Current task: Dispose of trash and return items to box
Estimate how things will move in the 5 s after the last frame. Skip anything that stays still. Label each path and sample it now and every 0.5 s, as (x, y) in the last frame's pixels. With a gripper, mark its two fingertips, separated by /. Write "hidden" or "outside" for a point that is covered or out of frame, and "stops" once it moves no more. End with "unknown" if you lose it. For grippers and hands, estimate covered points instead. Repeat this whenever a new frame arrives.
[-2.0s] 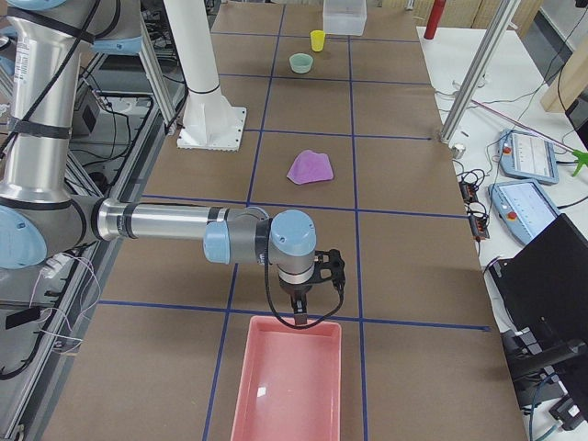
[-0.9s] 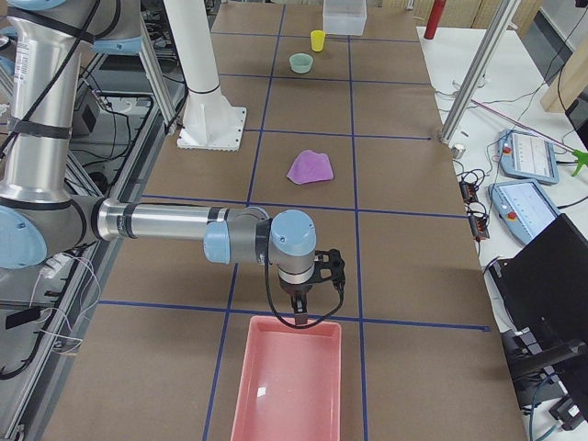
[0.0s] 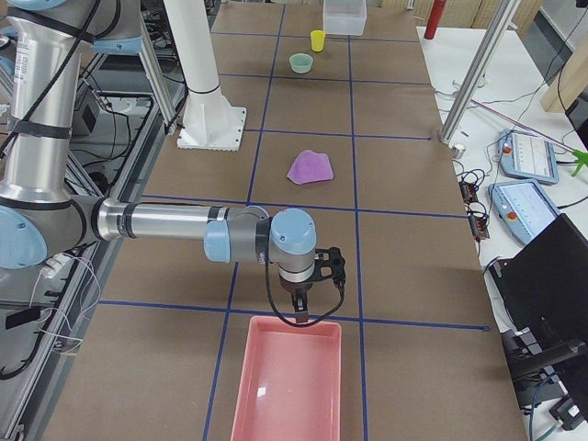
robot's left gripper: outside outside outside (335, 7)/(330, 14) (332, 22)/(326, 29) (325, 32)/(320, 37) (319, 35)/(316, 38) (318, 37)/(316, 39) (317, 37)/(317, 37) (328, 22)/(328, 22) outside
robot's right gripper: (297, 283)/(302, 316) (303, 279)/(309, 311) (319, 261)/(327, 291) (328, 241)/(333, 269) (328, 241)/(333, 268) (328, 243)/(334, 270) stops

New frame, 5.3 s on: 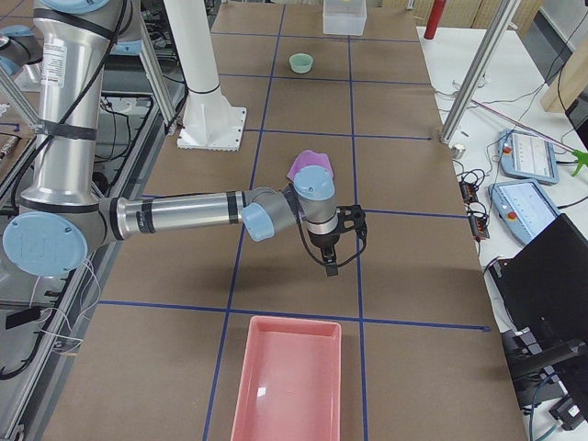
robot's left gripper: outside outside outside (331, 2)/(331, 2) (334, 2)/(333, 2) outside outside (341, 7)/(340, 11) (324, 33)/(319, 38) (312, 56)/(307, 61) (307, 65)/(306, 66)

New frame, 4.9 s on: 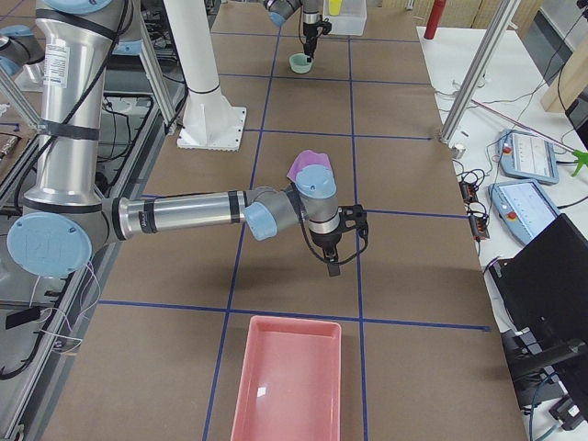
pale green bowl: (301, 63) (312, 53) (322, 40) (335, 17) (345, 2) (346, 5) (346, 14) stops
robot's left gripper: (308, 64)/(306, 66) (308, 63)/(308, 63) (322, 37)/(322, 37) (337, 1)/(337, 1) outside (345, 6)/(344, 6) (343, 15)/(343, 16) (350, 10)/(346, 15) outside stops
robot's right gripper: (329, 248)/(335, 274) (329, 248)/(335, 275) (330, 244)/(336, 270) (336, 226)/(341, 251) (338, 203)/(341, 226) (338, 190)/(341, 213) (337, 189)/(340, 211) (334, 183)/(337, 205) (324, 170)/(324, 191) (302, 159)/(301, 177) (299, 148)/(298, 164)

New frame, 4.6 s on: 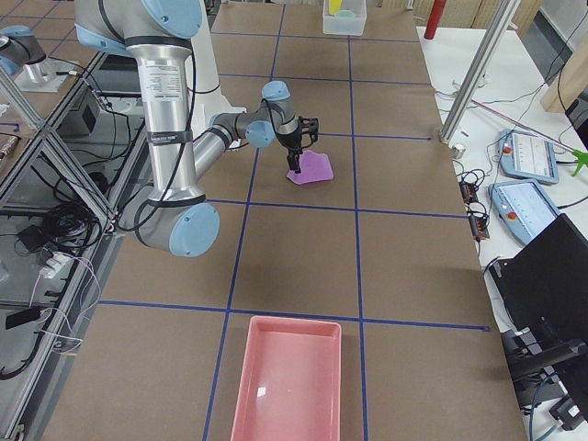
purple cloth: (311, 167) (311, 167) (311, 167) (311, 167) (311, 167) (311, 167) (311, 167) (316, 167) (330, 167) (337, 184) (336, 224)
robot's right gripper: (301, 156)/(299, 173) (299, 149)/(298, 166) (301, 156)/(299, 167) (305, 160)/(304, 161) (313, 147)/(312, 158) (316, 145)/(313, 160) (314, 151)/(313, 163) (316, 151)/(316, 152) (327, 146)/(327, 146) (347, 159)/(347, 159) (344, 201)/(344, 201)

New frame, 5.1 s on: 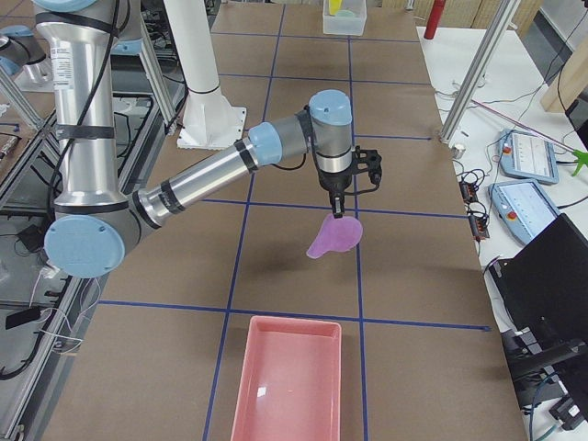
purple cloth: (335, 235) (317, 293) (298, 351) (282, 401) stops
robot's left gripper: outside outside outside outside outside (347, 4)/(346, 12) (323, 6)/(321, 13) outside/(316, 6) stops
robot's right gripper: (338, 217)/(338, 218) (311, 283)/(311, 283) (292, 342)/(292, 342) (291, 367)/(293, 379) (322, 311)/(326, 347) (329, 273)/(332, 304) (317, 273)/(320, 303) (314, 273)/(318, 303) (309, 277)/(312, 307) (306, 282)/(308, 313) (305, 283)/(307, 314)

